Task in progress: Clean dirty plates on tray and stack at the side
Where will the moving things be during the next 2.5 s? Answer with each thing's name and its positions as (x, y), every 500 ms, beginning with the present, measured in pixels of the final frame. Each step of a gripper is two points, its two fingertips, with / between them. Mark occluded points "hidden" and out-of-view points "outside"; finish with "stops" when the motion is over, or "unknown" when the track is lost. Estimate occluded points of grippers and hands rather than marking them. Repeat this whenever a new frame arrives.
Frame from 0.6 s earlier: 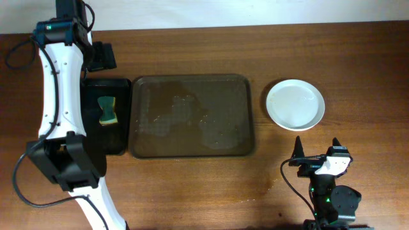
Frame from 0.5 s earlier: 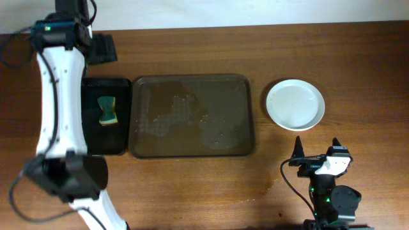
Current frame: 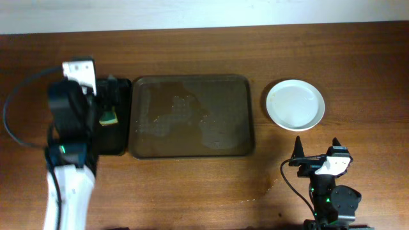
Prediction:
robot's left gripper: (71, 80)/(110, 78) (87, 132)/(124, 129) (92, 145)/(128, 143) stops

